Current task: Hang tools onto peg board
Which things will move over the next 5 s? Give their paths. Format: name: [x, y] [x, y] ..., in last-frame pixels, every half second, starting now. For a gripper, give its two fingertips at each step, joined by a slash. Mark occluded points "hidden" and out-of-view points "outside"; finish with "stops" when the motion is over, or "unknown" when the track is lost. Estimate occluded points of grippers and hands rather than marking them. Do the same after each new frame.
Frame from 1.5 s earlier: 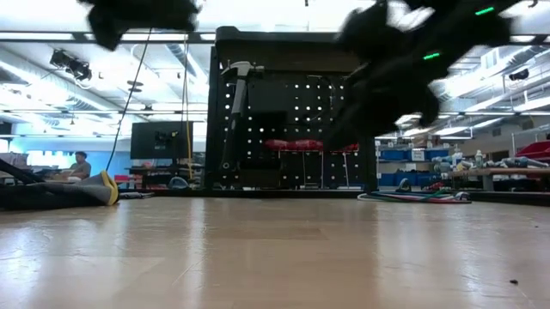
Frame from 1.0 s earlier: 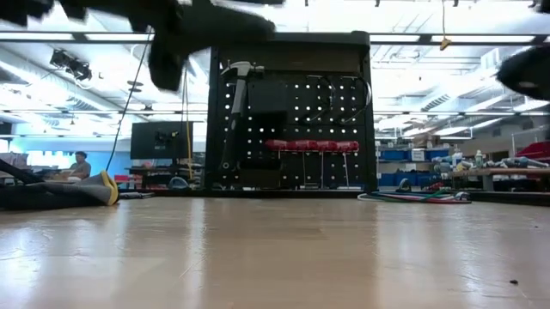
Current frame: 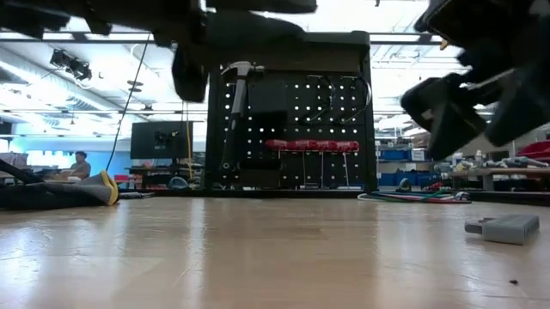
gray bit holder: [504, 228] [486, 229] [469, 229] [455, 231] [443, 235] [424, 232] [344, 186] [262, 148] hidden hidden hidden
robot's left gripper: [302, 31]/[313, 4] [292, 43]/[302, 21] [281, 91]/[293, 77] [246, 67]/[255, 54] [243, 65]/[253, 53] [245, 65]/[254, 52] [190, 124]/[197, 113] [169, 208]/[174, 202] [183, 212]/[185, 211] [221, 194]/[222, 195] [236, 180]/[238, 183]
robot's right gripper: [502, 128]/[439, 147] outside/[454, 187] [532, 245]/[454, 234] [503, 238]/[435, 231] [501, 253]/[405, 243] [461, 264]/[399, 258] [338, 191]/[325, 191] [243, 128]/[253, 127] [249, 144]/[260, 143] [248, 153]/[267, 157] [296, 130]/[304, 127]

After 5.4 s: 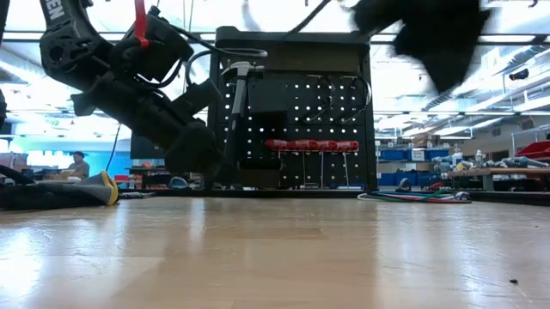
robot's left gripper: [238, 172]/[241, 176] [283, 116]/[286, 105] [323, 95]/[329, 77] [351, 85]/[358, 61] [321, 133]/[326, 107] [318, 141]/[324, 116] [322, 148]/[329, 127] [321, 151]/[328, 129] [321, 150]/[328, 129] [325, 146]/[332, 126] [321, 153]/[329, 134]
robot's right gripper: [479, 84]/[454, 91] outside outside outside outside outside outside outside outside [545, 158]/[534, 176] outside

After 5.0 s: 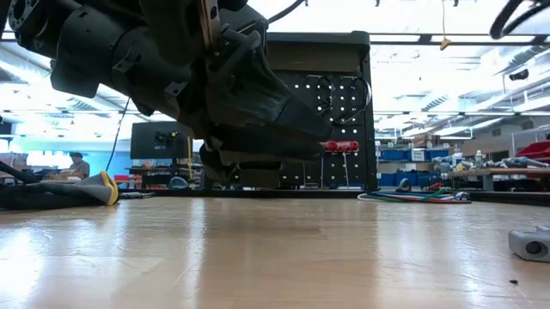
gray bit holder: hidden hidden [522, 214] [522, 214] [522, 214] [510, 208] [445, 180] [380, 152] [304, 123] [263, 145] [262, 168]
robot's left gripper: [321, 153]/[329, 134] [322, 151]/[330, 131] [318, 163]/[326, 146] [310, 179]/[316, 169] [329, 140]/[339, 123] [338, 89]/[347, 70] outside outside [209, 153]/[213, 144] [219, 178]/[220, 170] [223, 183]/[223, 180]
robot's right gripper: outside outside [455, 167]/[449, 171] [534, 147]/[515, 156] outside/[520, 176] [535, 199]/[502, 199] [509, 218]/[495, 213] [443, 200]/[439, 199] [275, 111]/[286, 114] [248, 148]/[264, 150] [257, 146]/[280, 145]

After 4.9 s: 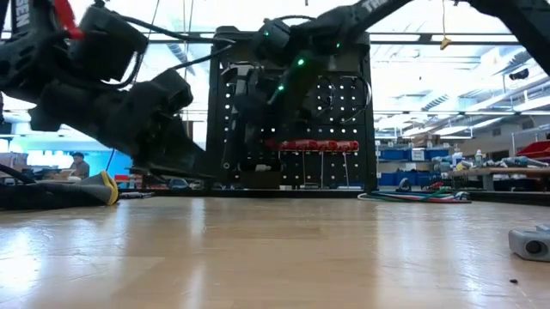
gray bit holder: [536, 245] [536, 245] [536, 245] [536, 245] [536, 245] [536, 245] [536, 245] [538, 245] [528, 261] stops
gray bit holder: [547, 231] [547, 231] [547, 231] [547, 231] [547, 231] [547, 231] [547, 231] hidden [412, 232] stops
robot's left gripper: [224, 178]/[225, 174] [225, 188]/[226, 185] [226, 187]/[227, 185] [226, 188]/[227, 185] [226, 187]/[227, 185] [238, 146]/[237, 138] [250, 73]/[246, 53] [292, 51]/[289, 20] outside [213, 18]/outside [223, 40]/[213, 3]
robot's right gripper: [248, 140]/[275, 142] [250, 165]/[261, 161] [264, 160]/[271, 159] [265, 156]/[275, 152] [270, 159]/[280, 152] [314, 120]/[317, 118] outside/[523, 144] outside [397, 212]/[408, 208] outside outside

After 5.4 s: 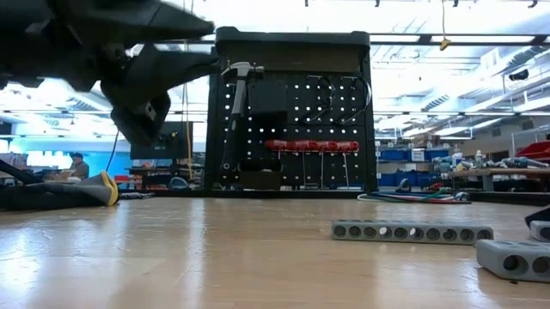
gray bit holder: [528, 261] [528, 261] [528, 261] [528, 261] [528, 261] [528, 261] [528, 261] [528, 261] [528, 261] [526, 261] [472, 235]
gray bit holder: [543, 231] [408, 178] [290, 126] [255, 138] [252, 164] [252, 170] stops
robot's left gripper: [219, 62]/[211, 30] [196, 120]/[192, 103] [211, 136]/[212, 126] [225, 138]/[226, 130] [223, 136]/[222, 126] [218, 131]/[217, 121] [218, 132]/[217, 122] [232, 116]/[231, 105] [234, 121]/[235, 110] [224, 140]/[226, 128] [227, 114]/[228, 99]
robot's right gripper: outside/[548, 248] [429, 198]/[434, 195] [263, 111]/[275, 113] [245, 141]/[256, 141] [244, 154]/[267, 155] [249, 139]/[272, 133] [284, 53]/[300, 73] [387, 143]/[374, 168] [386, 157]/[366, 164] [381, 244]/[372, 232] [370, 265]/[364, 254]

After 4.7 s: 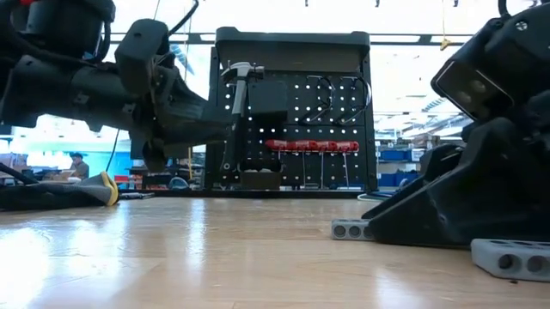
gray bit holder: [524, 261] [438, 218] [351, 175] [265, 131] [262, 145] [259, 158] [256, 168] stops
gray bit holder: [412, 232] [408, 229] [403, 225] [398, 222] stops
robot's left gripper: [231, 134]/[234, 122] [212, 65]/[211, 49] [200, 23]/[199, 8] [207, 49]/[210, 40] [211, 48]/[214, 40] [213, 61]/[217, 54] [214, 71]/[218, 65] [213, 71]/[217, 66] [213, 72]/[217, 67] [213, 73]/[217, 68] [214, 80]/[218, 75]
robot's right gripper: [373, 263]/[367, 246] [353, 247]/[351, 239] [247, 129]/[258, 130] [253, 128]/[263, 131] [252, 132]/[269, 137] [266, 164]/[270, 162] [272, 165]/[274, 165] [259, 167]/[260, 167] [256, 158]/[256, 158] [272, 156]/[272, 156] [360, 139]/[360, 141]

